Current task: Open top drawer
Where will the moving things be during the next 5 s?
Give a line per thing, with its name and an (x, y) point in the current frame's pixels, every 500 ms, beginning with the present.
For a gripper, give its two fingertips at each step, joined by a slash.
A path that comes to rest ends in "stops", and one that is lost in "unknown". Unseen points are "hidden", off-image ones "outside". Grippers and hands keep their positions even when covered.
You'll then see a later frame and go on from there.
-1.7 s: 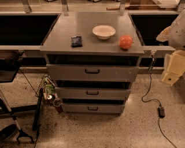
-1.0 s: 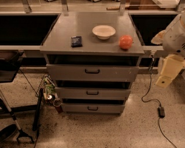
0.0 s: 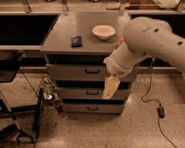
robot gripper with yellow fingers: (106, 98)/(104, 61) (94, 96)/(94, 63) (87, 93)/(88, 63) (82, 90)/(86, 62) (78, 87)/(83, 61) (75, 85)/(81, 61) (73, 86)/(79, 62) (73, 88)/(79, 63) (71, 90)/(74, 65) (69, 95)/(66, 69) (71, 99)/(64, 71)

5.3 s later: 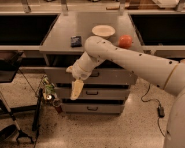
grey top drawer: (92, 72) (92, 72) (92, 72) (92, 72) (92, 72) (92, 72) (92, 73) (92, 75) (92, 77) (92, 81) (92, 84)
robot gripper with yellow fingers: (73, 99)/(66, 71) (70, 95)/(70, 68) (66, 91)/(73, 65) (64, 86)/(74, 62) (66, 86)/(74, 63) (70, 89)/(75, 65) (73, 92)/(76, 68) (77, 96)/(78, 71) (81, 100)/(80, 75) (88, 105)/(80, 83) (100, 112)/(84, 90)

